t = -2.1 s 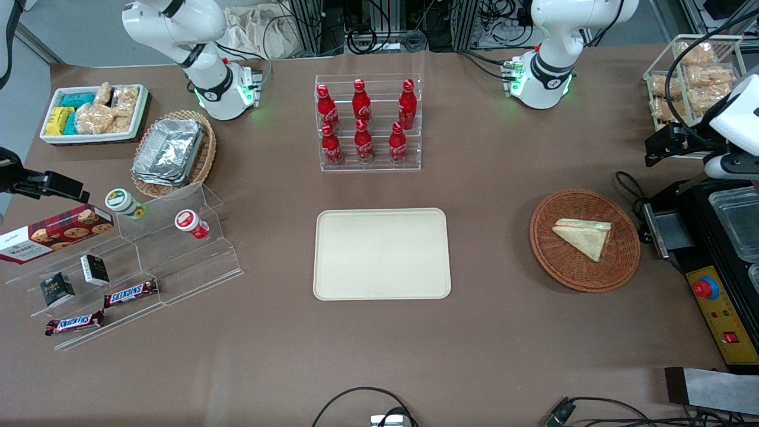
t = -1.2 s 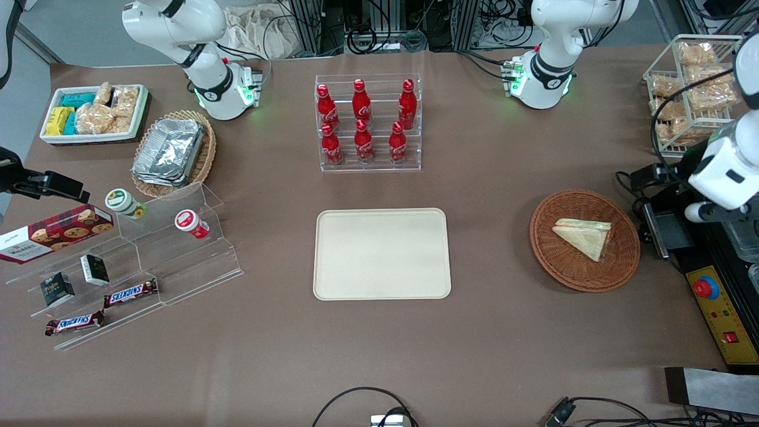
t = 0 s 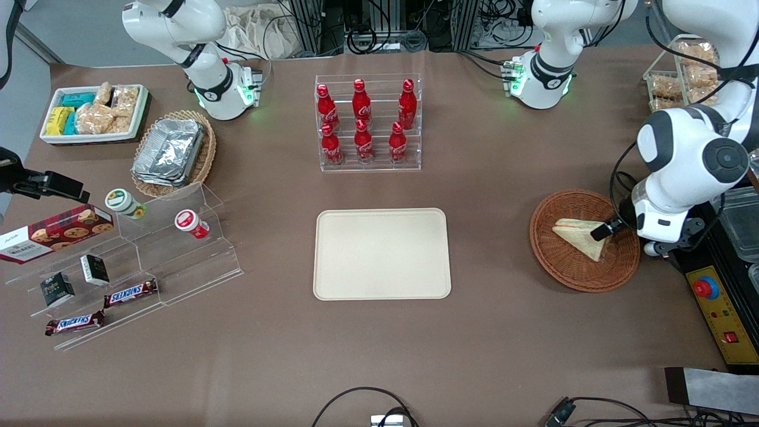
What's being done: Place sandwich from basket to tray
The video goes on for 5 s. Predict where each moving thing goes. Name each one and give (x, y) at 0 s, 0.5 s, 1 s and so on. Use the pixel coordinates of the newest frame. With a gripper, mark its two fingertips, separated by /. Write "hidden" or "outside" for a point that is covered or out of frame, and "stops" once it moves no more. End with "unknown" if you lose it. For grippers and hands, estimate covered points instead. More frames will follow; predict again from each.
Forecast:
triangular sandwich: (586, 236) (586, 236) (585, 236) (584, 236) (582, 237) (585, 234) (585, 226) (559, 222) (522, 222) (485, 225) (458, 231)
gripper: (595, 236)/(622, 218) (591, 240)/(614, 220) (587, 244)/(607, 223) (583, 246)/(601, 225) (583, 242)/(592, 232) (587, 238)/(593, 232) (592, 224)/(598, 221) (562, 219)/(569, 218) (526, 216)/(532, 216) (485, 217)/(491, 217) (458, 222)/(464, 222)

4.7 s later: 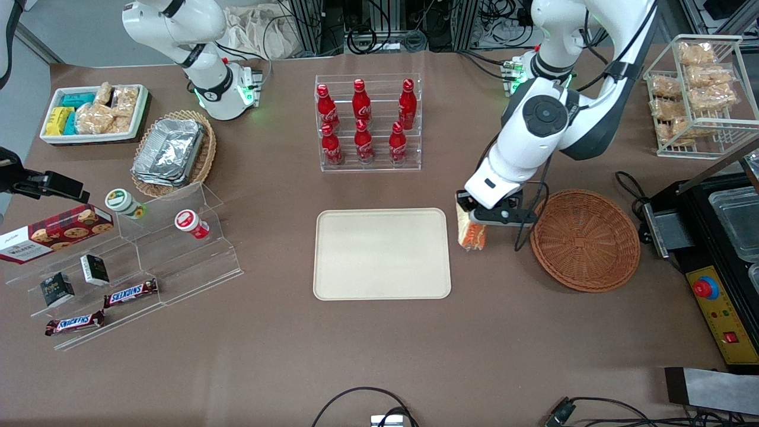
triangular sandwich: (471, 225) (452, 234) (441, 240) (430, 244) (421, 243) stops
gripper: (471, 217)/(477, 217) (448, 227)/(454, 227) (432, 234)/(438, 234) (426, 238)/(432, 238) (419, 239)/(424, 239) (419, 243)/(424, 243) (419, 244)/(426, 245) (410, 245)/(438, 246) (416, 261)/(450, 261) (431, 271)/(468, 265) (473, 276)/(512, 263)

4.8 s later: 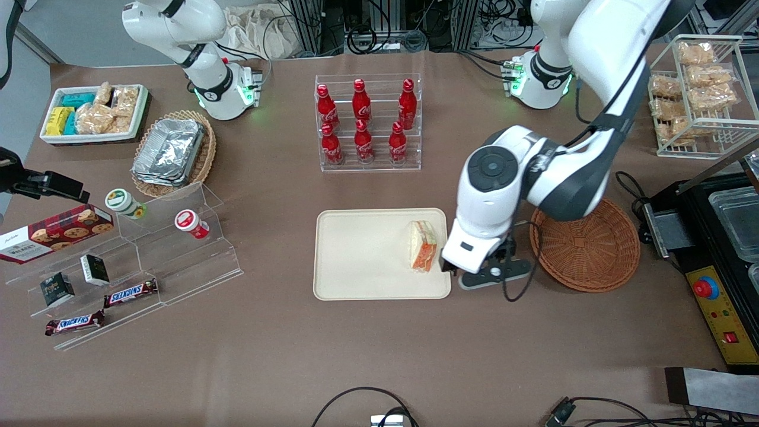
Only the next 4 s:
gripper: (455, 273)/(493, 263) (485, 276)/(524, 262) (497, 273)/(537, 259) (526, 267)/(568, 256) (571, 248)/(616, 240) (626, 216)/(676, 212) (670, 195)/(723, 191) (669, 170)/(723, 169) (664, 155)/(718, 156)

